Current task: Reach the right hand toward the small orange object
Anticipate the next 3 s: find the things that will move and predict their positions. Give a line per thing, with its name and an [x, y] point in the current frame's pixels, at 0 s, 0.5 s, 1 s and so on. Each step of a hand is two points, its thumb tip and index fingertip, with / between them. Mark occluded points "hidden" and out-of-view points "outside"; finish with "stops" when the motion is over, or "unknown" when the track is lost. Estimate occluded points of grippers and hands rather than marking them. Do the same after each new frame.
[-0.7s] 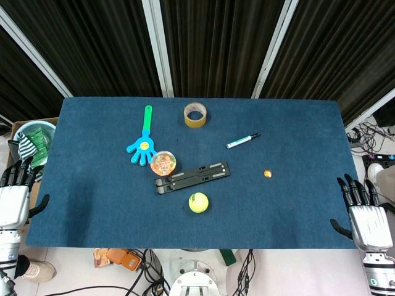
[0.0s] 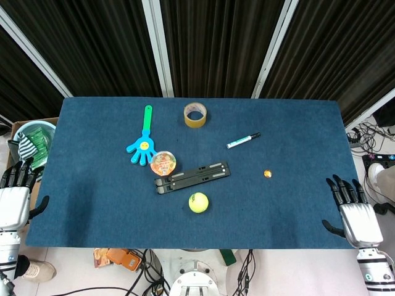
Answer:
right robot hand: [323, 221]/[328, 179] [297, 186]/[297, 150] [276, 179]/[276, 152] [269, 180]/[268, 161] [269, 179]/[268, 166] [268, 178]/[267, 170] [268, 178]/[268, 170]

